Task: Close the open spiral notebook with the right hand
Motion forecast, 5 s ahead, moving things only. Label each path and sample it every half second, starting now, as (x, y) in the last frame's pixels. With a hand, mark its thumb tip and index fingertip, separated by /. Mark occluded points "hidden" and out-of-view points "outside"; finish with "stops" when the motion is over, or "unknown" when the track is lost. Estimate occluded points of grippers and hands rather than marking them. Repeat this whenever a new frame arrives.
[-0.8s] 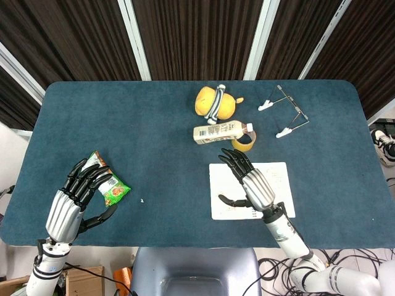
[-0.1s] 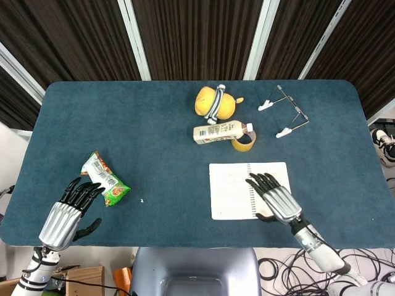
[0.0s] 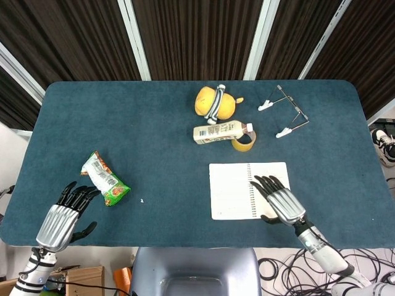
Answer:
spiral notebook with tan cover: (251, 191) (251, 191) (250, 190) (248, 187) (244, 182) (239, 177) (219, 181) (212, 184) stops
left robot hand: (96, 223)/(100, 191) (97, 226)/(101, 195) (97, 226)/(102, 194) (98, 225)/(102, 194) (98, 224)/(102, 193) (96, 224)/(98, 193) (95, 225)/(97, 194) (95, 225)/(97, 194) (92, 225)/(94, 194) (92, 225)/(94, 193) (89, 224)/(91, 193)
right robot hand: (261, 216)/(251, 182) (270, 221)/(260, 190) (269, 220)/(260, 189) (268, 214)/(259, 189) (266, 207)/(256, 191) (259, 199)/(248, 194) (221, 210)/(211, 202) (197, 216)/(183, 217) (209, 198)/(189, 188) (229, 200)/(211, 180) (237, 200)/(221, 176)

